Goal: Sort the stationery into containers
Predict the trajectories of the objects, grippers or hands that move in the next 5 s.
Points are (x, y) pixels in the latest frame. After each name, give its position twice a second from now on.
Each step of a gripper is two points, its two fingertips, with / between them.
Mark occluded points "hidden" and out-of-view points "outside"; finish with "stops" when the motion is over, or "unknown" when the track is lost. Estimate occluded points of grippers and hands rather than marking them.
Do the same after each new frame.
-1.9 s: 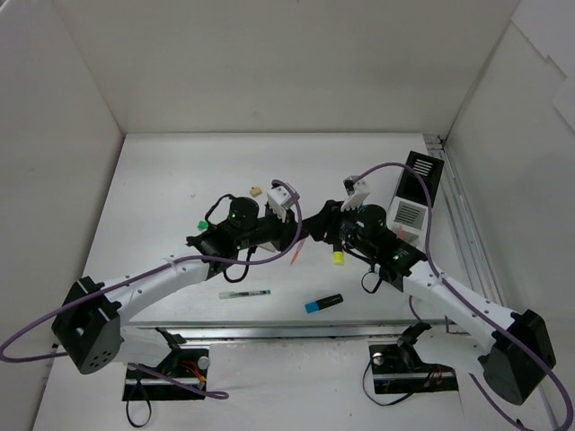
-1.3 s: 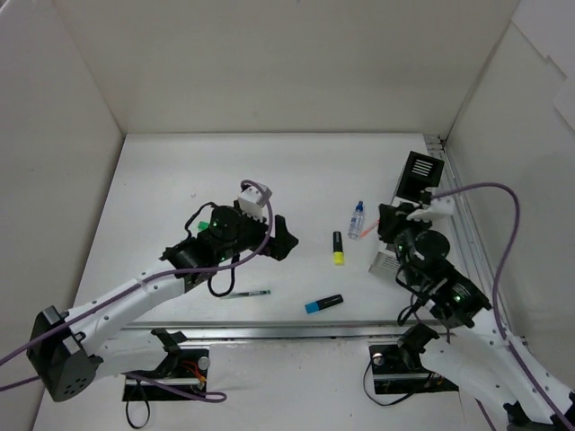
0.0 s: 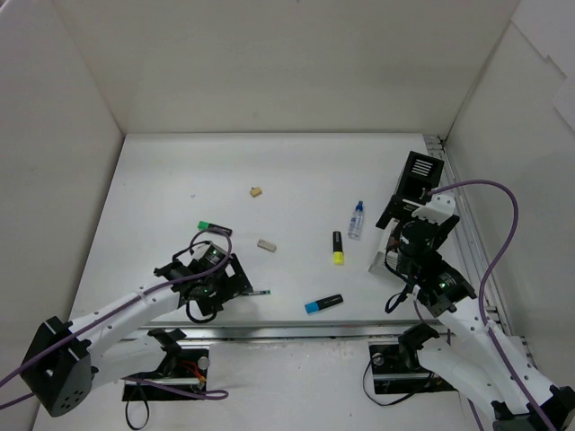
thin green pen: (244, 294) (247, 290) (258, 277) (271, 265) (282, 259) (304, 250) (345, 237) (411, 242) hidden hidden hidden
robot's left gripper: (224, 306)/(251, 290) (229, 295)/(250, 275) (253, 273)/(253, 273) (277, 242)/(277, 242) (298, 240)/(298, 241) (301, 243)/(301, 243) (277, 227)/(302, 244) (200, 237)/(227, 226) (203, 246)/(226, 231) (199, 240)/(220, 221) (209, 231)/(215, 224)
robot's right gripper: (391, 206)/(425, 218) (399, 207)/(433, 220) (402, 209)/(437, 222) (364, 222)/(397, 221) (314, 226)/(338, 220) (296, 232)/(302, 230) (325, 218)/(327, 218) (426, 221)/(428, 221) (412, 227)/(414, 228) (387, 219)/(421, 229) (384, 220)/(418, 227)

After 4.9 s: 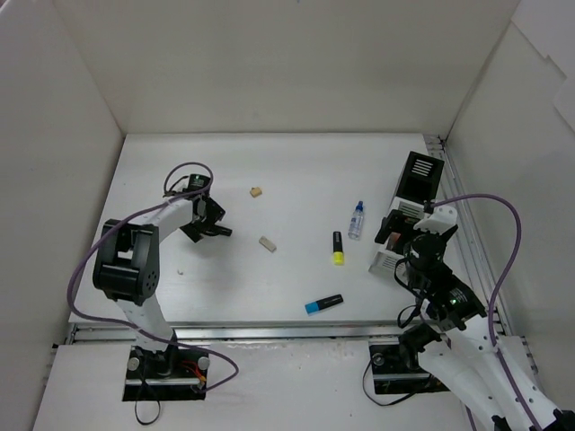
green-capped highlighter: (215, 228) (229, 214) (237, 205) (236, 205) (235, 205) (235, 205) (237, 205) (238, 205) hidden hidden hidden
robot's left gripper: (204, 235)/(218, 221) (219, 219)/(219, 219) (227, 197)/(249, 196) (234, 179)/(248, 200) (233, 192)/(232, 217) (232, 208)/(230, 221) (234, 198)/(231, 214) (244, 190)/(233, 212) (247, 195)/(234, 219) (248, 205)/(233, 226) (247, 219)/(234, 234)
robot's right gripper: (384, 219)/(418, 227) (371, 222)/(405, 223) (351, 223)/(382, 219) (343, 233)/(373, 221) (357, 224)/(391, 213) (360, 217)/(394, 208) (357, 215)/(391, 205) (356, 212)/(390, 202) (355, 209)/(388, 198) (354, 208)/(388, 197) (356, 203)/(391, 191)

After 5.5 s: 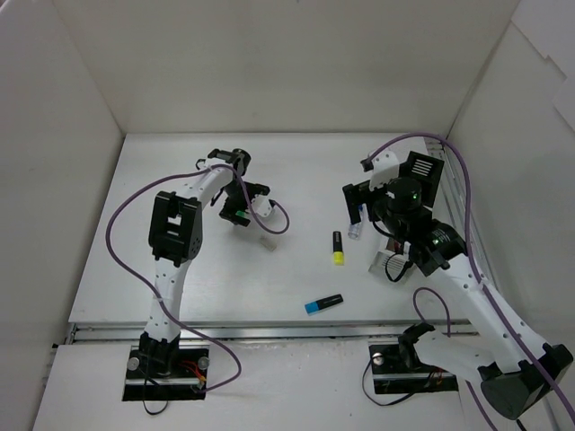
green-capped highlighter: (239, 204) (239, 205) (239, 205) (239, 205) (239, 205) (242, 209) (260, 219) (271, 243) hidden (311, 214) (395, 191)
robot's left gripper: (252, 205)/(240, 224) (257, 193)/(251, 218) (229, 140)/(256, 151) (220, 187)/(248, 185) (226, 208)/(247, 207) (237, 210)/(242, 210) (258, 223)/(262, 223) (273, 262)/(277, 262) (271, 267)/(276, 268) (250, 233)/(277, 237) (231, 205)/(260, 205)
robot's right gripper: (350, 200)/(383, 187) (359, 203)/(394, 191) (382, 208)/(420, 205) (391, 211)/(429, 213) (394, 212)/(431, 215) (385, 215)/(422, 215) (325, 248)/(345, 220) (283, 269)/(286, 234) (277, 263)/(277, 258) (291, 230)/(292, 227) (402, 186)/(405, 185)

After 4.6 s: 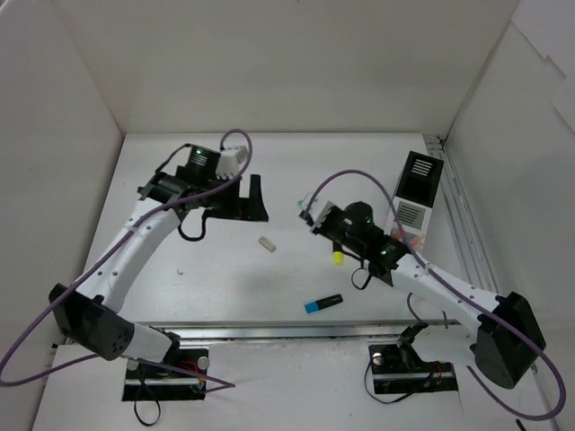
green-capped highlighter: (311, 214) (411, 187) (411, 192) (402, 215) (402, 215) (402, 215) (402, 215) (402, 215) hidden (402, 215) (402, 215)
robot's left gripper: (241, 218)/(269, 220) (231, 207)/(260, 208) (236, 210)/(264, 212) (257, 218)/(283, 227) (248, 239)/(273, 252) (233, 247)/(261, 258) (228, 251)/(257, 261) (230, 250)/(258, 259) (229, 244)/(258, 253) (221, 240)/(251, 248) (225, 243)/(255, 251)
robot's right gripper: (312, 213)/(313, 211) (410, 190)/(412, 189) (407, 202)/(410, 202) (403, 206)/(421, 205) (359, 209)/(390, 194) (313, 241)/(343, 232) (322, 251)/(347, 252) (329, 245)/(335, 245) (345, 177)/(349, 171) (393, 195)/(393, 189) (418, 212)/(418, 206)

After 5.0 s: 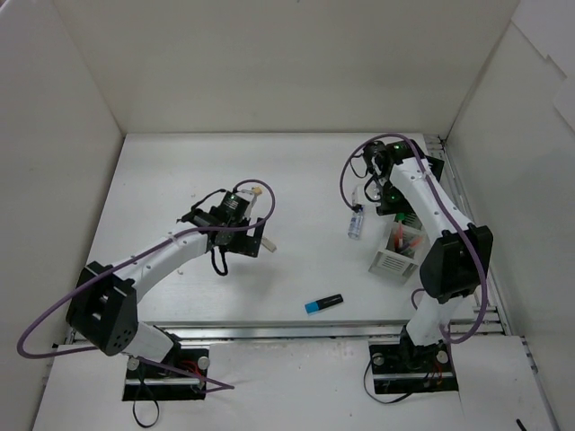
robot's left gripper: (225, 244)/(254, 251) (226, 240)/(256, 247) (224, 237)/(254, 243) (220, 237)/(251, 243) (214, 253)/(244, 259) (211, 252)/(241, 257) (208, 252)/(239, 257) (208, 250)/(239, 255) (208, 244)/(239, 248) (214, 234)/(245, 238) (222, 231)/(252, 234)
robot's right gripper: (418, 210)/(417, 204) (415, 219)/(413, 212) (414, 214)/(412, 186) (345, 188)/(363, 155) (319, 292)/(333, 263) (304, 319)/(313, 290) (320, 322)/(324, 292) (321, 302)/(323, 296) (325, 221)/(330, 216) (395, 195)/(402, 194) (403, 204)/(411, 204)

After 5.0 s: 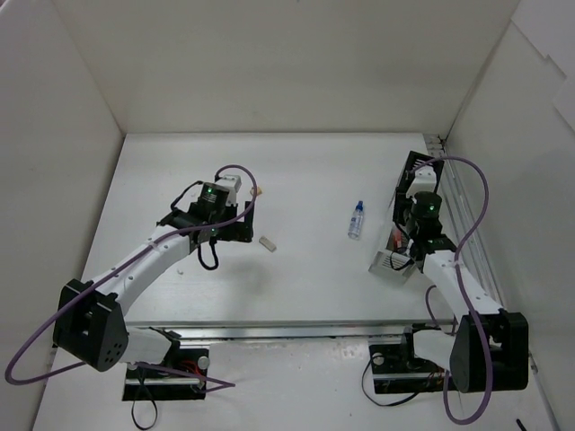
small clear spray bottle: (357, 221) (357, 221) (357, 221) (357, 221) (350, 219) (347, 211) (370, 168) hidden hidden (416, 193) (417, 193)
robot's left gripper: (222, 230)/(252, 234) (221, 229)/(251, 232) (212, 232)/(243, 236) (207, 236)/(238, 239) (206, 238)/(238, 240) (204, 238)/(235, 240) (208, 242)/(239, 244) (213, 239)/(244, 240) (219, 233)/(249, 233) (217, 226)/(246, 225) (210, 199)/(239, 199)
robot's right gripper: (401, 204)/(413, 204) (392, 177)/(426, 177) (322, 190)/(352, 188) (330, 205)/(358, 209) (340, 213)/(360, 218) (338, 213)/(345, 214) (369, 153)/(378, 155) (434, 163)/(442, 165) (421, 166)/(430, 168) (405, 157)/(434, 161) (291, 213)/(316, 196)

